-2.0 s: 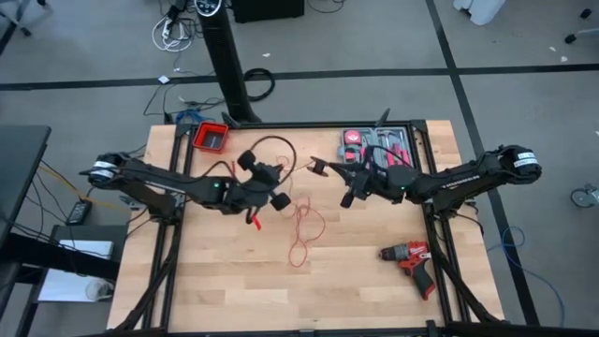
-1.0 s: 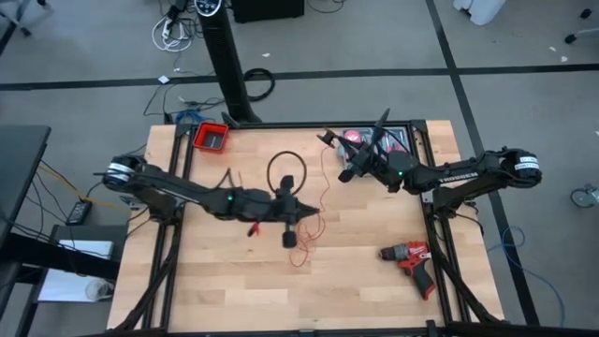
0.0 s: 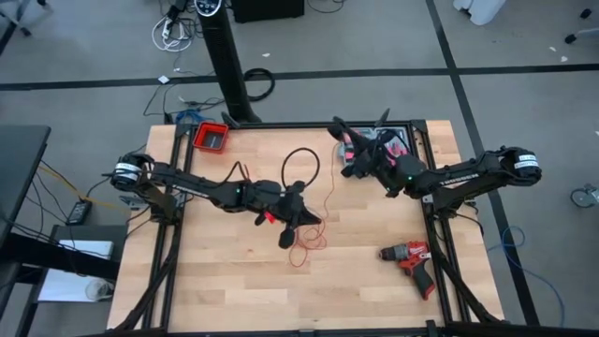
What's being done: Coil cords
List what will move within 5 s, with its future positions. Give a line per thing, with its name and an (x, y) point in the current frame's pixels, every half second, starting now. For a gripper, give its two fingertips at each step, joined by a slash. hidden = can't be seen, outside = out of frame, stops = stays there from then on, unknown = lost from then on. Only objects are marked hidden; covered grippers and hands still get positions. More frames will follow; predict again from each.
black spool: (338, 129) (338, 138) (338, 147) (338, 155) (341, 168) (344, 183) (345, 180) (343, 162) (341, 137) (336, 140) (329, 160)
robot's left gripper: (320, 223)/(320, 223) (325, 228)/(325, 228) (322, 223)/(322, 223) (315, 210)/(315, 210) (309, 199)/(309, 199) (285, 179)/(285, 179) (285, 181)/(285, 181) (293, 191)/(293, 191) (310, 218)/(310, 218) (320, 240)/(320, 240) (306, 219)/(306, 219)
robot's right gripper: (349, 131)/(349, 131) (353, 128)/(353, 128) (349, 137)/(349, 137) (352, 156)/(352, 156) (358, 163)/(358, 163) (358, 183)/(358, 183) (359, 182)/(359, 182) (354, 164)/(354, 164) (353, 133)/(353, 133) (341, 138)/(341, 138) (337, 161)/(337, 161)

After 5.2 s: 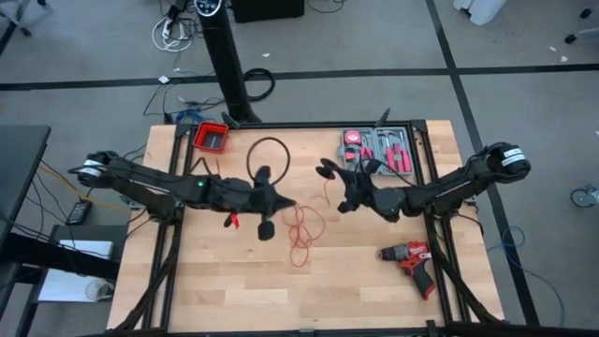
black spool: (327, 168) (331, 186) (336, 174) (335, 148) (328, 143) (322, 152) (321, 154) (320, 155) (319, 161) (317, 168) (316, 169)
robot's left gripper: (295, 204)/(295, 204) (274, 173)/(274, 173) (282, 189)/(282, 189) (302, 212)/(302, 212) (306, 210)/(306, 210) (315, 211)/(315, 211) (317, 210)/(317, 210) (310, 204)/(312, 211) (302, 181)/(305, 190) (299, 173)/(301, 182) (290, 168)/(291, 177)
robot's right gripper: (338, 170)/(338, 170) (342, 190)/(342, 190) (352, 175)/(352, 175) (352, 141)/(352, 141) (338, 145)/(338, 145) (333, 153)/(333, 153) (333, 154)/(333, 154) (332, 155)/(332, 155) (330, 159)/(330, 159) (328, 167)/(328, 167) (325, 170)/(325, 170)

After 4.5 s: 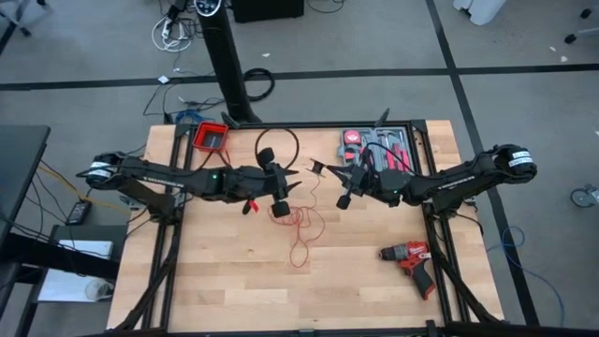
black spool: (317, 168) (316, 169) (314, 166) (314, 163) (314, 162) (313, 161) (313, 160) (313, 160) (313, 159) (312, 157) (310, 154)
robot's left gripper: (299, 173)/(301, 182) (290, 168)/(291, 177) (287, 154)/(288, 163) (290, 149)/(291, 158) (296, 160)/(296, 169) (301, 161)/(300, 170) (304, 161)/(303, 170) (306, 161)/(305, 169) (309, 163)/(309, 163) stops

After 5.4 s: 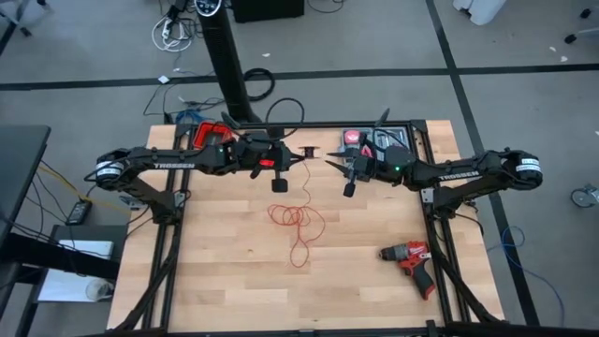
black spool: (309, 153) (307, 147) (306, 141) (306, 139) (305, 135) (312, 134) (313, 134) (313, 134) (312, 137) (308, 141) (304, 145)
robot's left gripper: (304, 160)/(304, 160) (300, 152)/(300, 152) (302, 149)/(302, 149) (302, 147)/(302, 147) (301, 143)/(301, 143) (309, 144)/(309, 144) (310, 143)/(310, 143) (310, 143)/(310, 143) (310, 144)/(310, 144) (303, 151)/(303, 151) (301, 152)/(301, 152)
robot's right gripper: (326, 160)/(327, 155) (326, 167)/(327, 162) (314, 177)/(314, 172) (305, 180)/(305, 176) (307, 175)/(307, 171) (306, 173)/(306, 169) (306, 170)/(306, 167) (304, 167)/(304, 164) (305, 164)/(305, 164) (318, 170)/(318, 170) (326, 170)/(326, 170)

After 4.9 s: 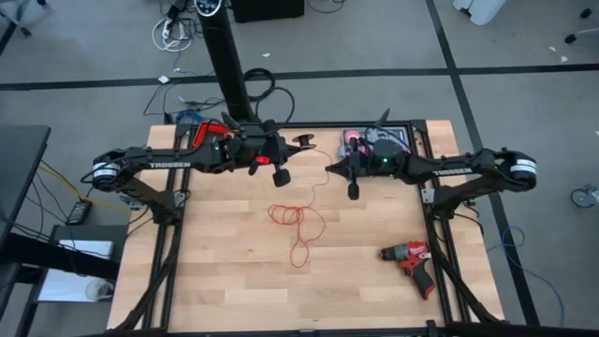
black spool: (303, 142) (305, 154) (306, 163) (305, 168) (307, 172) (308, 176) (309, 174) (303, 165) (298, 143) stops
robot's left gripper: (300, 150)/(300, 150) (301, 161)/(301, 161) (302, 170)/(302, 170) (300, 173)/(300, 173) (300, 181)/(300, 181) (303, 181)/(303, 181) (302, 181)/(302, 181) (296, 172)/(296, 172) (294, 149)/(294, 149) stops
robot's right gripper: (326, 169)/(326, 169) (325, 175)/(325, 175) (323, 175)/(323, 172) (323, 170)/(323, 168) (316, 172)/(316, 170) (312, 178)/(312, 174) (313, 177)/(312, 172) (313, 172)/(312, 167) (302, 167)/(302, 161) (298, 177)/(297, 172) (296, 174)/(296, 172)

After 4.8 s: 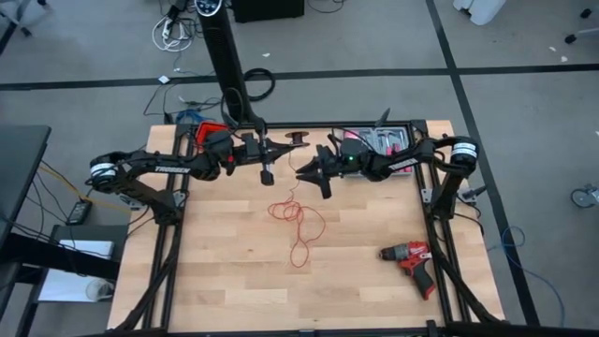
black spool: (297, 139) (297, 139) (297, 139) (296, 139) (295, 141) (294, 142) (294, 150) (294, 158) (295, 165) (297, 170) (298, 165)
red cord: (297, 213) (297, 213) (297, 213) (299, 211) (302, 208) stops
robot's left gripper: (294, 148)/(294, 148) (294, 147)/(294, 147) (294, 147)/(294, 147) (294, 148)/(294, 148) (294, 149)/(294, 149) (291, 151)/(291, 151) (291, 162)/(291, 162) (289, 165)/(289, 165) (288, 172)/(288, 172) (291, 177)/(291, 177) (290, 181)/(290, 181)
robot's right gripper: (296, 177)/(296, 172) (296, 173)/(296, 173) (296, 173)/(296, 173) (298, 171)/(298, 171) (310, 161)/(310, 161) (321, 149)/(321, 149) (318, 154)/(318, 154) (321, 154)/(321, 154) (318, 155)/(318, 155) (308, 153)/(308, 153) (295, 159)/(295, 159)

